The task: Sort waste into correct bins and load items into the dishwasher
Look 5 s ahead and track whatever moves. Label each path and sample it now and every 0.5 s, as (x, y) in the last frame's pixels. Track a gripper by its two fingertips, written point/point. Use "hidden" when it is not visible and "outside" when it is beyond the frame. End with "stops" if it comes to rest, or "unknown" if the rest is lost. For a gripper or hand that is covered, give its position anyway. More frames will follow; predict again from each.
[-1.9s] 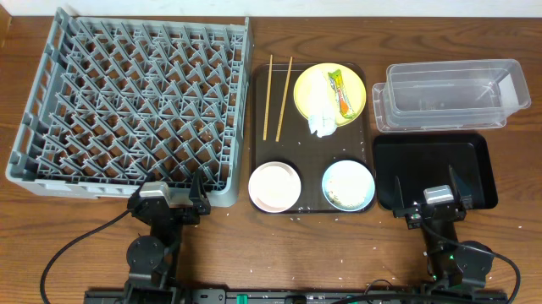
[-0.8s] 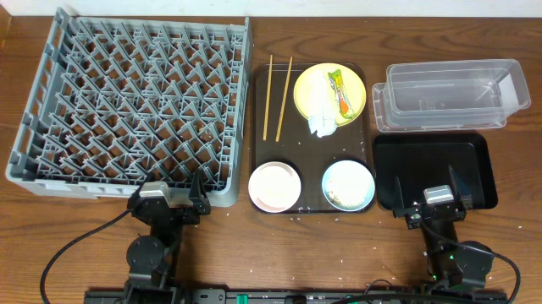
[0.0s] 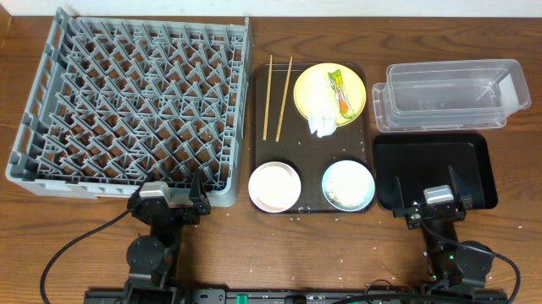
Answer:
crumpled white napkin: (321, 105) (321, 105) (321, 105) (321, 105) (321, 105) (321, 105) (321, 105) (321, 105) (321, 105) (323, 106) (398, 66)
robot's left gripper: (154, 173)/(197, 171) (154, 173)/(197, 171) (154, 173)/(197, 171) (154, 173)/(197, 171) (154, 173)/(197, 171) (154, 158)/(200, 164) (155, 136)/(204, 139) (167, 139)/(213, 142) (174, 140)/(218, 139) stops
robot's right gripper: (399, 176)/(448, 167) (399, 176)/(448, 167) (399, 176)/(448, 167) (399, 176)/(448, 167) (397, 177)/(445, 167) (390, 176)/(441, 157) (398, 121)/(440, 114) (337, 93)/(367, 94) (307, 103)/(333, 100) (321, 114)/(321, 114) (405, 74)/(405, 74)

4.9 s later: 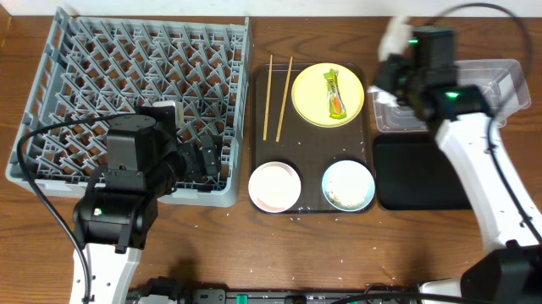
crumpled white napkin: (390, 57) (430, 99) stops
green and orange snack wrapper: (335, 95) (335, 95) (335, 95) (335, 95) (351, 72) (409, 82) (438, 102) (433, 109) (430, 113) stops
white cup: (274, 186) (274, 186) (274, 186) (274, 186) (274, 186) (274, 186) (274, 186) (274, 186) (275, 186) (287, 163) (302, 131)
robot's left gripper: (177, 142)/(220, 140) (177, 143)/(220, 140) (179, 147)/(221, 145) (182, 153)/(224, 150) (182, 156)/(224, 153) (182, 156)/(224, 153) (182, 155)/(224, 153) (177, 152)/(220, 149) (171, 141)/(215, 136) (172, 143)/(216, 138) (222, 123)/(255, 129)
robot's right gripper: (384, 71)/(384, 71) (429, 82)/(432, 88) (383, 47)/(402, 60) (327, 88)/(342, 87) (341, 96)/(341, 96) (437, 84)/(437, 84) (424, 64)/(445, 92) (324, 139)/(343, 138) (284, 185)/(295, 178) (301, 178)/(301, 178) (317, 113)/(317, 113)

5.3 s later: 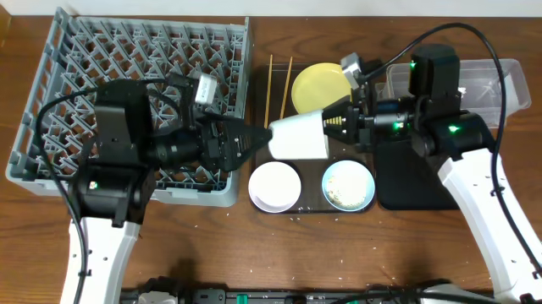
white cup: (299, 136) (276, 142) (225, 143) (173, 145) hidden (135, 160) (138, 168) (136, 167) hidden hidden hidden
light blue bowl: (348, 185) (348, 185) (348, 185) (348, 185) (348, 185) (348, 185) (348, 185) (348, 185) (348, 185) (351, 178) (366, 154)
rice and food scraps: (347, 187) (347, 187) (347, 187) (347, 187) (347, 187) (347, 187) (347, 187) (347, 187) (347, 187) (351, 181) (367, 157)
robot's left gripper: (248, 122)/(270, 135) (275, 142)/(283, 158) (276, 140)/(283, 154) (177, 156)/(204, 147) (107, 173)/(131, 152) (125, 172)/(150, 151) (123, 170)/(153, 144) (155, 164)/(158, 161) (193, 159)/(225, 163) (188, 158)/(228, 164) (188, 158)/(228, 164)
robot's right gripper: (305, 124)/(305, 124) (280, 126)/(280, 126) (277, 129)/(277, 124) (306, 112)/(324, 101) (305, 124)/(326, 113) (302, 130)/(324, 119) (302, 130)/(324, 119) (307, 130)/(326, 122) (315, 178)/(330, 175) (325, 186)/(325, 186) (344, 150)/(344, 150)

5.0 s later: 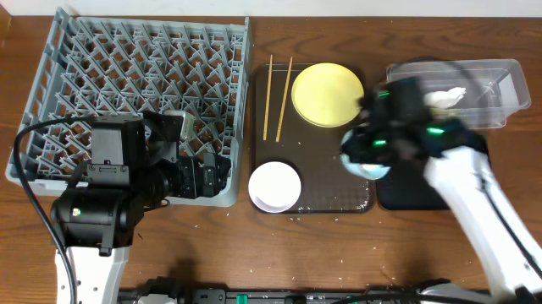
light blue bowl: (366, 154) (404, 147) (425, 148) (427, 145) (423, 151) (424, 149) (425, 145) (408, 148) (366, 153) (335, 165) (334, 168)
rice and food scraps: (367, 157) (411, 165) (429, 183) stops
robot's left gripper: (188, 158)/(228, 164) (188, 158)/(228, 163) (188, 158)/(228, 163) (188, 158)/(228, 163) (188, 158)/(228, 163) (188, 158)/(228, 163) (188, 158)/(228, 164) (188, 158)/(229, 164) (188, 155)/(229, 160) (199, 146)/(236, 150) (212, 127)/(250, 132)
robot's right gripper: (344, 150)/(344, 150) (391, 138)/(391, 138) (418, 142)/(418, 142) (420, 138)/(420, 138) (419, 141)/(419, 141) (419, 142)/(419, 142) (419, 142)/(419, 142) (410, 141)/(410, 141) (338, 165)/(338, 165) (321, 187)/(338, 180) (317, 118)/(344, 114)

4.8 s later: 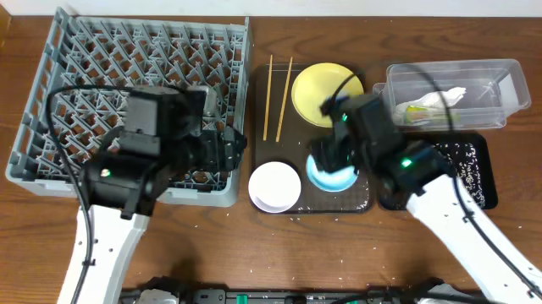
wooden chopstick: (285, 99) (285, 99) (285, 99) (285, 99) (285, 99) (285, 99) (286, 99) (279, 83) (242, 87) hidden hidden
robot's left gripper: (208, 138)/(244, 141) (230, 116)/(265, 122) (269, 115)/(294, 122) (275, 109)/(293, 114) (270, 111)/(286, 115) (276, 112)/(289, 115) (281, 113)/(283, 114) (278, 99)/(280, 99) (230, 99)/(232, 99) (225, 109)/(232, 110) (237, 85)/(255, 87)
robot's right gripper: (310, 149)/(335, 140) (347, 123)/(370, 125) (392, 149)/(396, 150) (408, 136)/(447, 157) stops

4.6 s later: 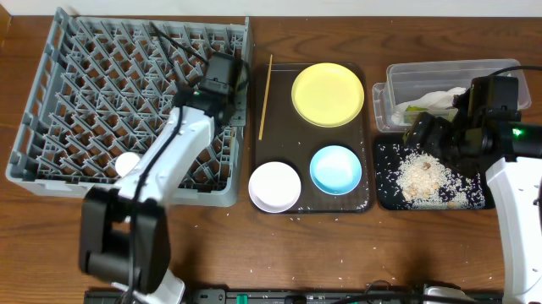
wooden chopstick: (266, 97) (266, 97) (266, 97) (266, 97) (268, 99) (263, 103) (241, 106) (231, 112) hidden (232, 114) (232, 114)
robot's left gripper: (219, 106)/(235, 107) (249, 84)/(266, 87) (266, 98)/(279, 101) (260, 103)/(272, 105) (265, 107)/(270, 108) (265, 108)/(267, 108) (226, 102)/(228, 103) (222, 117)/(231, 118) (239, 109)/(274, 117) (310, 145)/(334, 158) (317, 163)/(319, 164)

